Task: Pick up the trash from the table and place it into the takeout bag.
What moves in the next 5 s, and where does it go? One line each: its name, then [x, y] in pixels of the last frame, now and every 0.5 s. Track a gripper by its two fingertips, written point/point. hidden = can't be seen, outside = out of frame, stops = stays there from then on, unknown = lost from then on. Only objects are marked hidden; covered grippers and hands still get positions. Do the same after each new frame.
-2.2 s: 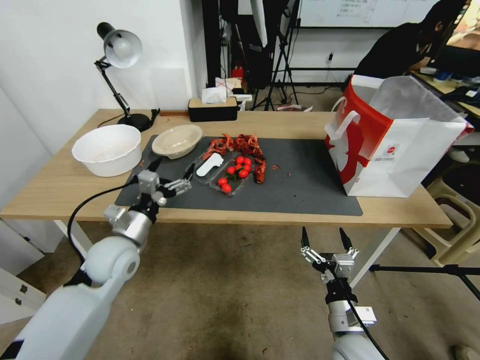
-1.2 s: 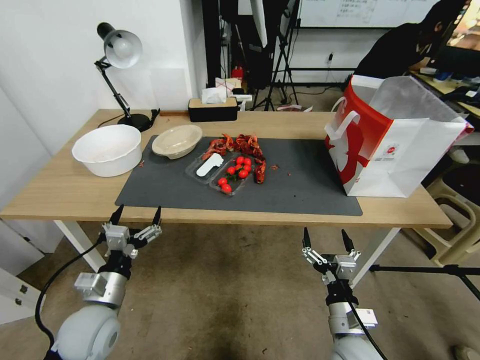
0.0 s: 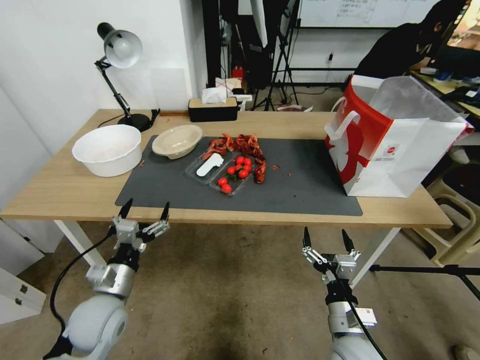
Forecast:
beige paper bowl: [177, 141] [177, 141] [177, 141] [177, 141] [177, 141] [177, 137] [185, 123] [217, 96] [276, 66] [343, 47] [394, 57]
robot's left gripper: [126, 211]/[161, 213] [153, 163]/[185, 173] [166, 142]/[190, 160] [161, 142]/[183, 162] [161, 143]/[175, 156] [164, 149]/[166, 152] [170, 146]/[170, 146] [201, 119]/[201, 119] [263, 84]/[263, 84] [321, 73]/[321, 73] [376, 83]/[376, 84]
robot's right gripper: [343, 230]/[307, 228] [344, 229]/[308, 226] [347, 225]/[311, 222] [347, 224]/[311, 221] [347, 226]/[311, 223] [347, 227]/[311, 224] [347, 228]/[311, 225] stops

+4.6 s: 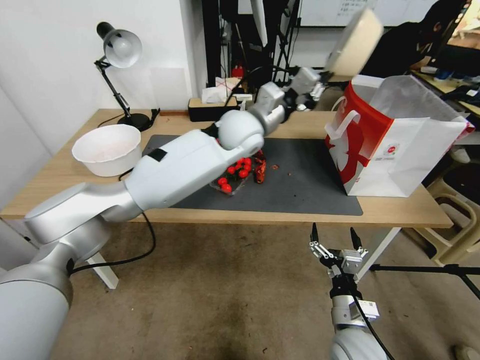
beige paper bowl: [356, 43] [403, 60] [414, 73] hidden hidden hidden hidden hidden hidden hidden hidden
robot's left gripper: [334, 73]/[334, 73] [381, 85]/[381, 85] [393, 96]/[395, 97] [375, 87]/[396, 99] [300, 79]/[332, 92] [242, 101]/[270, 111] [201, 121]/[230, 131] [168, 141]/[199, 151] [148, 162]/[180, 170] [128, 184]/[162, 191] [125, 203]/[160, 210]
robot's right gripper: [352, 228]/[316, 223] [351, 228]/[315, 223] [351, 227]/[315, 221] [352, 227]/[316, 222] [351, 225]/[315, 220] [348, 225]/[312, 220] [345, 227]/[309, 222] [342, 231]/[306, 227] stops

